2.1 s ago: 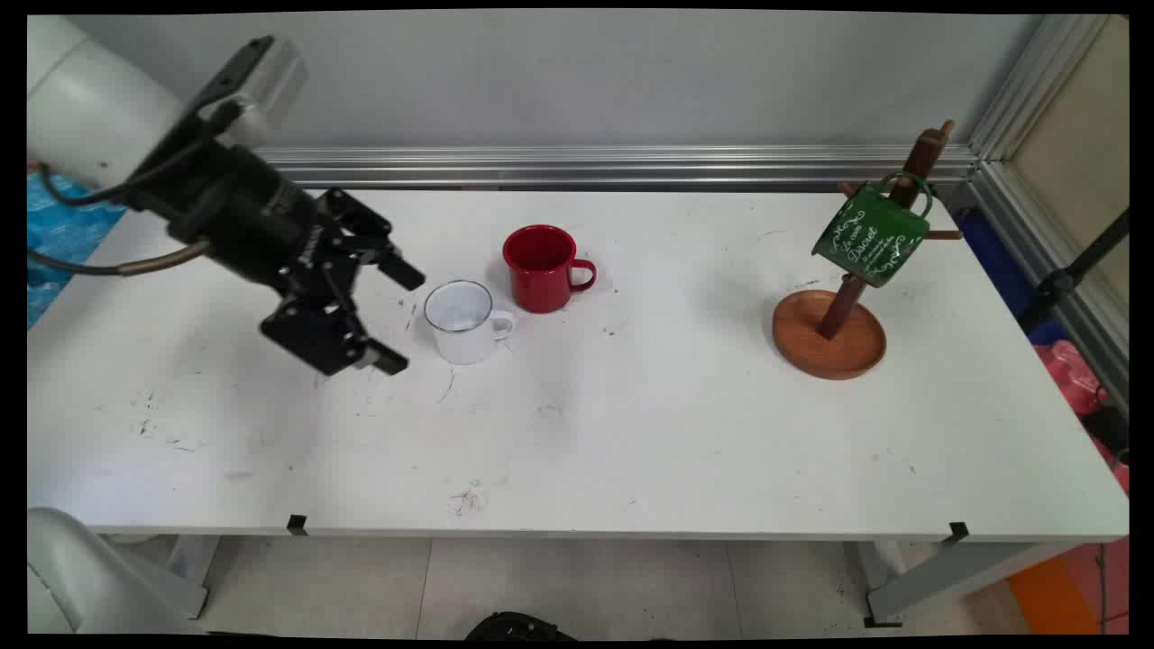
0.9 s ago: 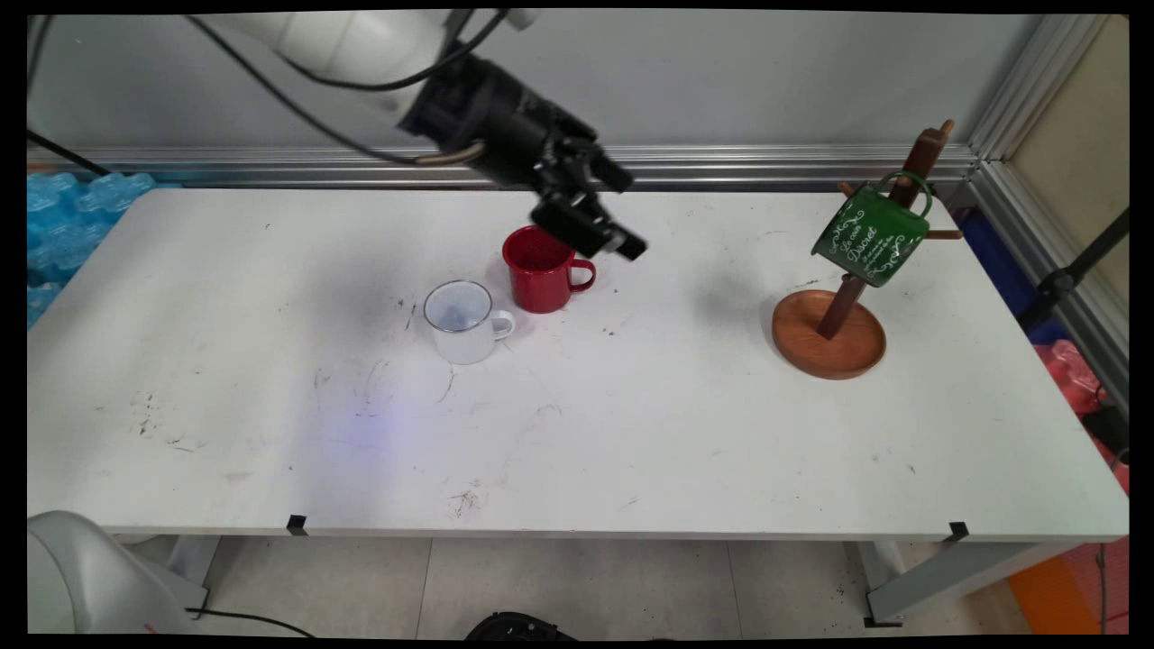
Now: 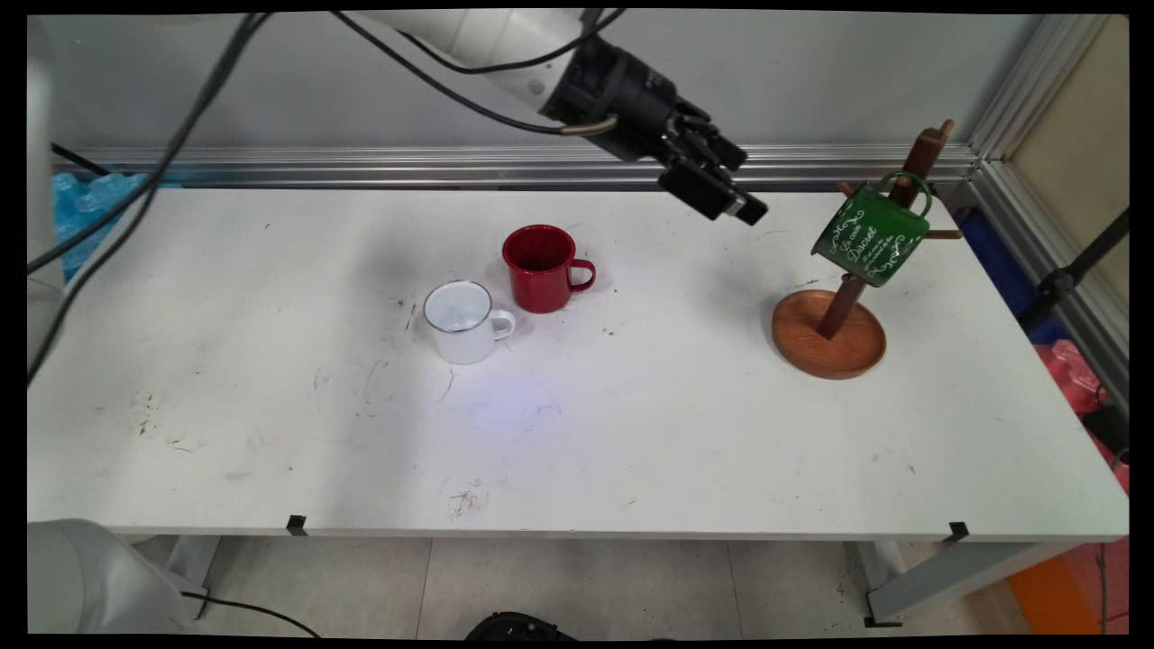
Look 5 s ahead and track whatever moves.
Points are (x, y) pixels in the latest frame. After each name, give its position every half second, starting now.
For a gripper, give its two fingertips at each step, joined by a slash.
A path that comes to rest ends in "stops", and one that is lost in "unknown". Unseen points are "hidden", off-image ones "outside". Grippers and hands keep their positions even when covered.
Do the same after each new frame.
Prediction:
robot gripper: (759, 213)/(741, 159) (786, 218)/(770, 168) (813, 223)/(798, 177) (835, 232)/(822, 188) (851, 243)/(842, 200) (868, 247)/(858, 208) (887, 245)/(875, 218) (888, 245)/(878, 225) (890, 246)/(881, 226) (891, 248)/(882, 228) (881, 241)/(873, 221)

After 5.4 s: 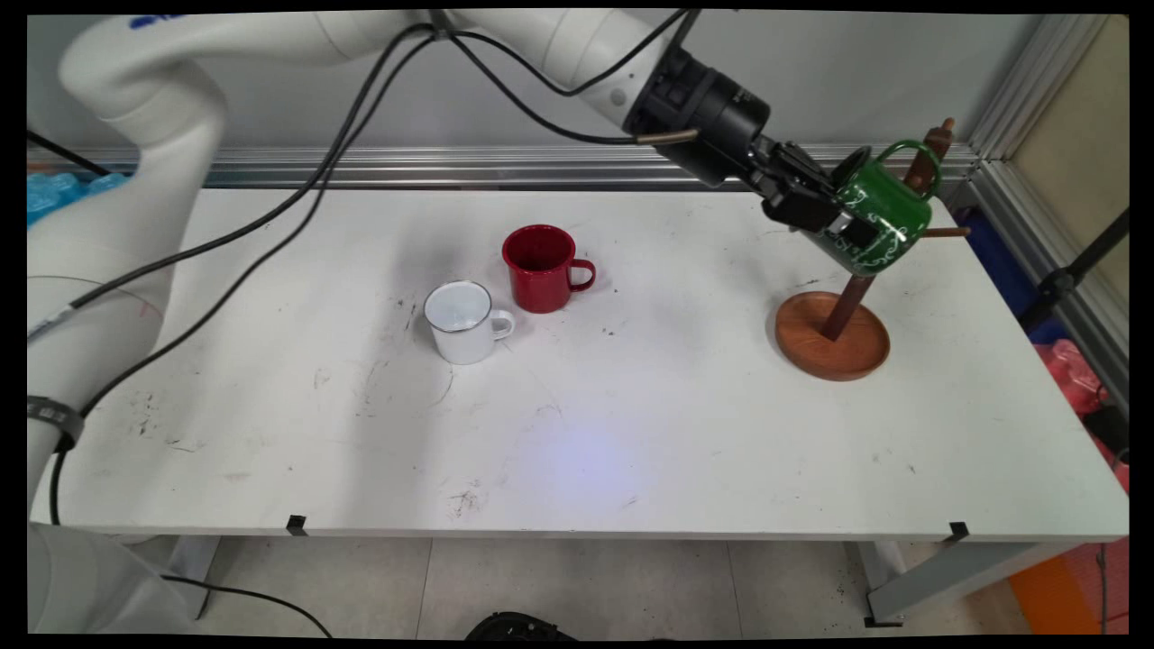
green mug with white pattern: (876, 211) (837, 218) (788, 231) (730, 245) (667, 261) (612, 284) (567, 315) (537, 350) (530, 371) (523, 392) (526, 399)
robot gripper: (873, 236)/(865, 216) (832, 247)/(828, 226) (785, 266)/(782, 244) (727, 284)/(727, 259) (663, 300)/(666, 276) (606, 322)/(611, 298) (560, 353)/(565, 330) (530, 385)/(533, 364) (523, 406)/(527, 384) (516, 426)/(520, 404) (520, 440)/(524, 401)

